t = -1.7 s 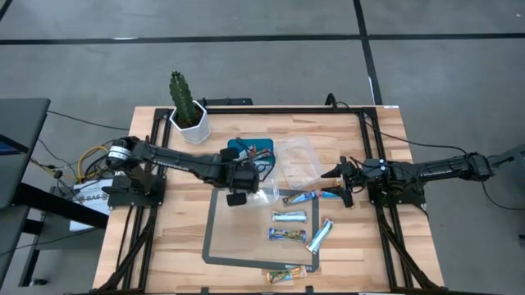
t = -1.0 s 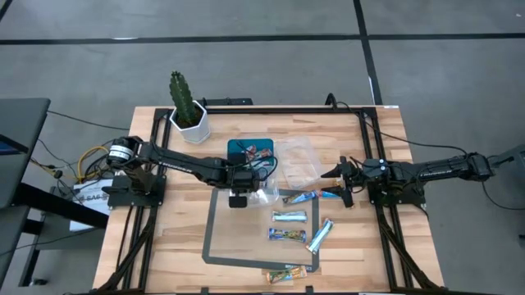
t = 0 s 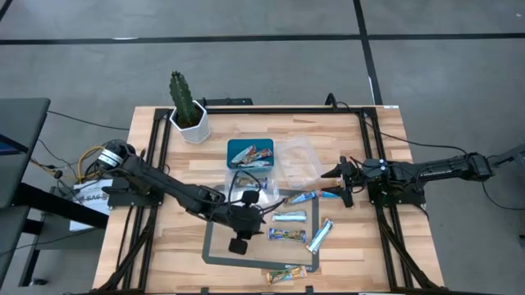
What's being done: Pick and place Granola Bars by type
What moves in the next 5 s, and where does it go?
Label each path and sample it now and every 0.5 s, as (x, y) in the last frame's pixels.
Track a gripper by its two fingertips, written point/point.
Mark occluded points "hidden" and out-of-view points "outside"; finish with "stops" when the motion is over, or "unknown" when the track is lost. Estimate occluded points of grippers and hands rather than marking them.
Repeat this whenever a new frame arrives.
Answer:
robot's left gripper: (267, 223)/(265, 231) (270, 223)/(268, 231) (285, 224)/(284, 231) (287, 233)/(285, 241) (285, 230)/(284, 237) (285, 229)/(283, 239) (285, 231)/(283, 240) (284, 233)/(284, 236) (284, 228)/(284, 232) (260, 205)/(259, 210) (249, 182)/(249, 187)

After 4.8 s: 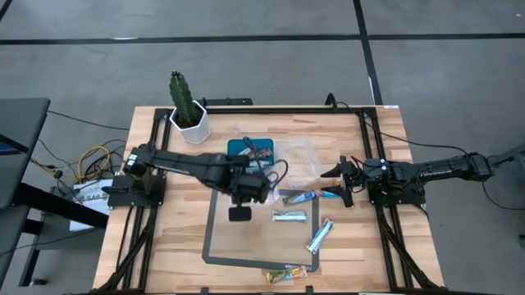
robot's left gripper: (249, 190)/(249, 194) (249, 176)/(250, 180) (248, 181)/(248, 184) (247, 182)/(247, 185) (247, 179)/(248, 188) (249, 183)/(250, 193) (268, 186)/(268, 196) (291, 192)/(291, 202) (288, 208)/(286, 217) (287, 214)/(286, 223) (291, 214)/(289, 223)

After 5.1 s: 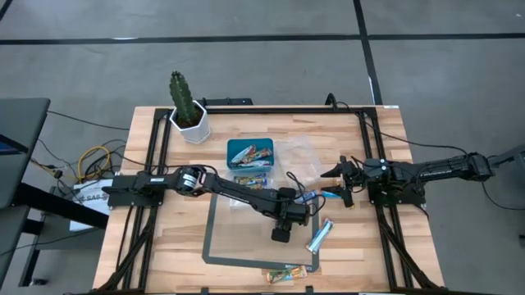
light blue granola bar: hidden hidden hidden hidden hidden hidden (293, 141) (300, 127) (305, 139) (302, 149) (300, 156)
robot's left gripper: (291, 214)/(289, 222) (290, 215)/(289, 218) (290, 218)/(289, 221) (277, 207)/(276, 211) (257, 183)/(257, 187) (260, 174)/(261, 178) (292, 140)/(293, 143) (296, 124)/(297, 127) (305, 142)/(306, 146) (300, 154)/(301, 157) (301, 153)/(303, 157)

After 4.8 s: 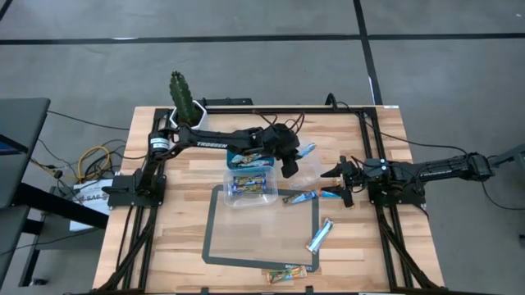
robot's left gripper: (301, 154)/(302, 156) (301, 151)/(303, 158) (300, 169)/(301, 178) (289, 208)/(286, 217) (278, 250)/(272, 259) (269, 270)/(263, 279) (276, 257)/(273, 267) (289, 266)/(286, 277) (285, 268)/(283, 278) (281, 276)/(278, 286) (282, 273)/(279, 283)

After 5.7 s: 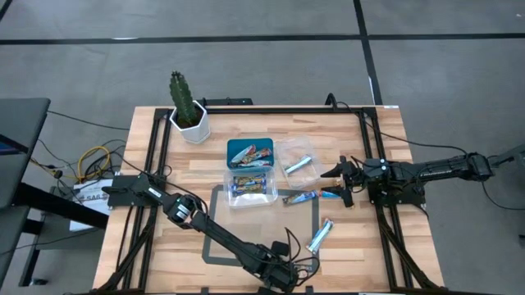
orange and green granola bar: (288, 275) (290, 273) (290, 249) (290, 226) (293, 177) (294, 158) (298, 159) (303, 162) (302, 170) stops
robot's left gripper: (282, 276)/(281, 279) (285, 272)/(284, 275) (284, 237)/(283, 241) (288, 224)/(288, 228) (303, 183)/(303, 186) (292, 160)/(292, 163) (300, 160)/(300, 162) (302, 164)/(302, 166) (299, 160)/(299, 168) (287, 169)/(286, 177) (284, 171)/(283, 179)

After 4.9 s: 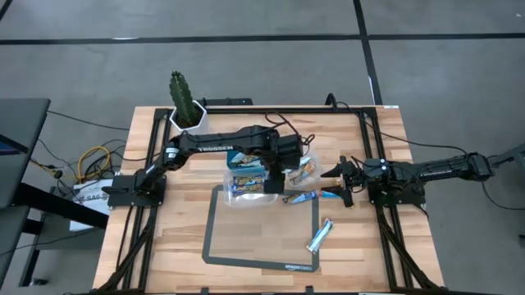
robot's left gripper: (283, 170)/(283, 178) (276, 168)/(276, 176) (256, 155)/(255, 164) (236, 147)/(234, 157) (216, 157)/(214, 166) (216, 174)/(214, 182) (215, 176)/(214, 184) (210, 175)/(208, 183) stops

